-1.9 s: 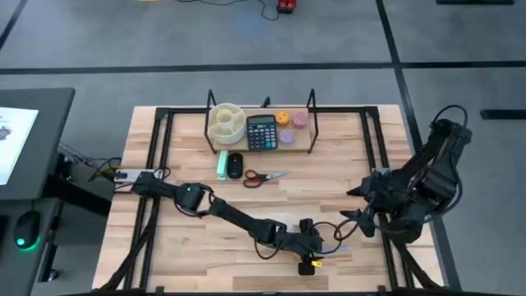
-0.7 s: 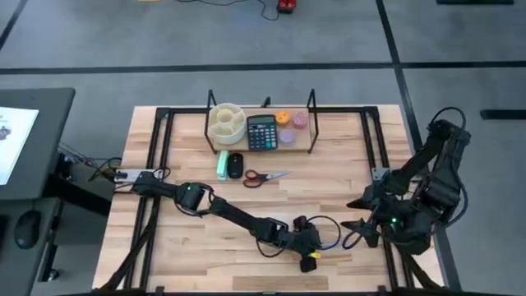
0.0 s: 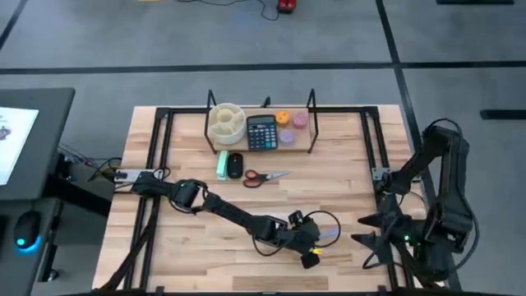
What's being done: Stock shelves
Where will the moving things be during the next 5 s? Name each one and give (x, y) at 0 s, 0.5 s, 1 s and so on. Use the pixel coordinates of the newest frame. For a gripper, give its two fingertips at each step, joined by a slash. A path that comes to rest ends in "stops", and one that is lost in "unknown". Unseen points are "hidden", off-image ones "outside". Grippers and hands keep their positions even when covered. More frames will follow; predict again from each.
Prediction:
light blue pen: (323, 235) (312, 225) (305, 216) (305, 210) hidden hidden (305, 210) stops
left gripper: (318, 238)/(317, 234) (310, 228)/(310, 224) (304, 219)/(305, 215) (303, 213)/(306, 208) (307, 216)/(310, 209) (334, 226)/(336, 212) (315, 228)/(321, 216) (318, 206)/(324, 192) (284, 186)/(285, 173) (289, 211)/(292, 201) (302, 218)/(306, 209)
right gripper: (351, 236)/(358, 220) (341, 236)/(347, 224) (337, 240)/(343, 229) (342, 245)/(348, 234) (344, 246)/(349, 234) (348, 227)/(353, 216) (337, 206)/(345, 200) (335, 202)/(344, 196) (332, 197)/(343, 190) stops

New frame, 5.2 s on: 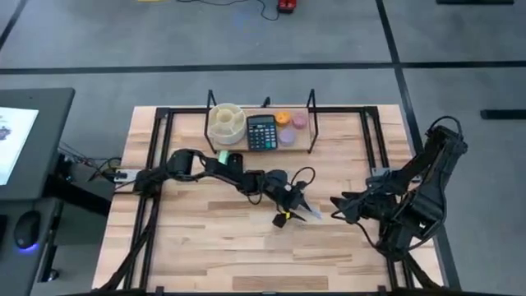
light blue pen: (305, 210) (305, 210) (306, 212) (308, 201) (310, 183) (309, 158) (305, 146) (302, 143) (300, 142) (299, 142) (295, 146)
left gripper: (307, 221)/(312, 212) (302, 214)/(307, 204) (303, 214)/(305, 210) (304, 203)/(305, 199) (303, 185)/(304, 182) (300, 162)/(301, 159) (296, 152)/(296, 148) (295, 148)/(295, 144) (293, 149)/(292, 144) (291, 155)/(289, 146) (290, 161)/(289, 150)
right gripper: (330, 198)/(342, 192) (330, 198)/(342, 192) (330, 199)/(341, 193) (333, 206)/(345, 200) (331, 204)/(341, 197) (317, 185)/(326, 177) (304, 168)/(314, 155) (297, 155)/(304, 139) (293, 143)/(297, 134) (292, 137)/(295, 133) (288, 143)/(291, 139)

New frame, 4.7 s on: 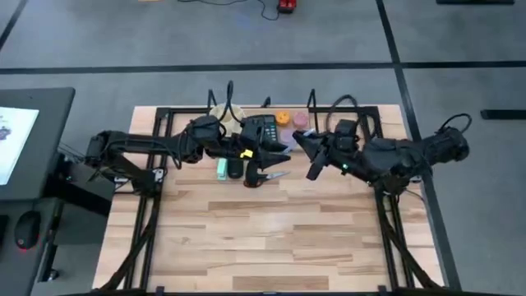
light blue pen: (298, 141) (293, 149) (284, 160) (282, 160) (277, 153) (256, 113) (235, 110) (233, 120) (231, 123) (231, 129) (232, 132)
left gripper: (291, 158)/(288, 147) (290, 164)/(290, 151) (288, 163)/(288, 154) (287, 163)/(287, 158) (282, 156)/(281, 152) (261, 116)/(261, 112) (238, 113)/(238, 110) (235, 123)/(234, 120) (233, 128)/(233, 124) (235, 127)/(231, 119) (238, 117)/(235, 107)
right gripper: (293, 136)/(295, 132) (285, 147)/(288, 144) (284, 156)/(286, 152) (282, 156)/(284, 151) (280, 151)/(283, 142) (297, 147)/(302, 137) (299, 150)/(304, 141) (299, 147)/(304, 138) (298, 147)/(303, 138) (298, 148)/(303, 138) (298, 152)/(302, 141)

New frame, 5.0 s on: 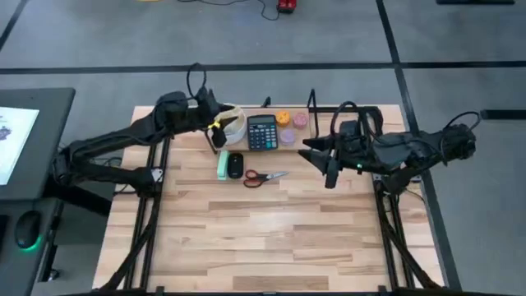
red and black scissors: (264, 178) (264, 178) (264, 178) (264, 178) (264, 178) (266, 179) (266, 183) (266, 187) stops
left gripper: (238, 117)/(235, 107) (235, 158)/(237, 146) (228, 178)/(223, 169) (224, 184)/(219, 174) stops
right gripper: (298, 152)/(302, 141) (278, 167)/(280, 155) (258, 176)/(258, 164) (253, 180)/(253, 169) (255, 181)/(255, 172) (257, 181)/(257, 175) (258, 183)/(258, 178) (258, 186)/(258, 180) (258, 188)/(258, 182) (260, 192)/(259, 183) (263, 193)/(262, 188)

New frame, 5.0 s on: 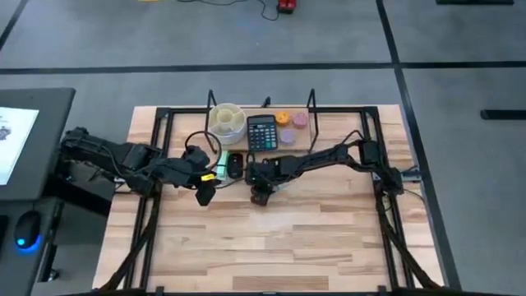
red and black scissors: (269, 189) (267, 184) (279, 134) (280, 116) (277, 113) (275, 114) (271, 117) (266, 118) (254, 120) (229, 96) (215, 100)
left gripper: (221, 182)/(217, 173) (224, 182)/(219, 173) (230, 170)/(226, 160) (246, 150)/(244, 134) (263, 131)/(258, 114) (267, 124)/(259, 113) (263, 121)/(260, 115) (262, 121)/(259, 117) (254, 122)/(251, 118) (233, 99)/(229, 94) (219, 100)/(215, 96)
right gripper: (263, 193)/(262, 188) (261, 186)/(260, 181) (272, 136)/(272, 131) (273, 113)/(274, 107) (271, 106)/(272, 99) (270, 106)/(271, 100) (266, 107)/(266, 102) (265, 112)/(267, 101) (284, 101)/(294, 86) (298, 112)/(308, 97) (289, 110)/(298, 99)

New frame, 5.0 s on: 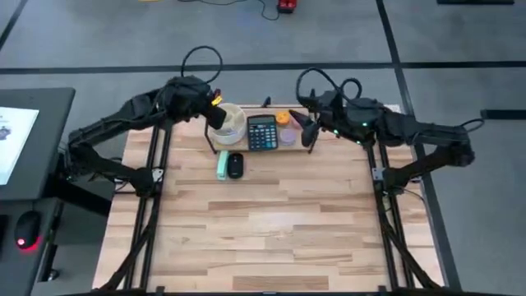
red and black scissors: (215, 100) (222, 100) (222, 104) (222, 105) (223, 107) (226, 114) (229, 119) stops
left gripper: (219, 100)/(215, 96) (225, 101)/(222, 97) (225, 104)/(222, 99) (226, 105)/(222, 101) (226, 106)/(223, 102) (230, 107)/(220, 101) (231, 103)/(218, 95) (228, 98)/(216, 89) (228, 109)/(219, 100) (228, 120)/(222, 111) (228, 128)/(224, 120)
right gripper: (289, 110)/(298, 99) (277, 110)/(287, 100) (278, 107)/(287, 97) (278, 107)/(287, 97) (278, 107)/(287, 97) (278, 107)/(287, 97) (278, 107)/(287, 97) (278, 106)/(287, 96) (277, 103)/(286, 92) (277, 100)/(286, 87) (277, 97)/(286, 84)

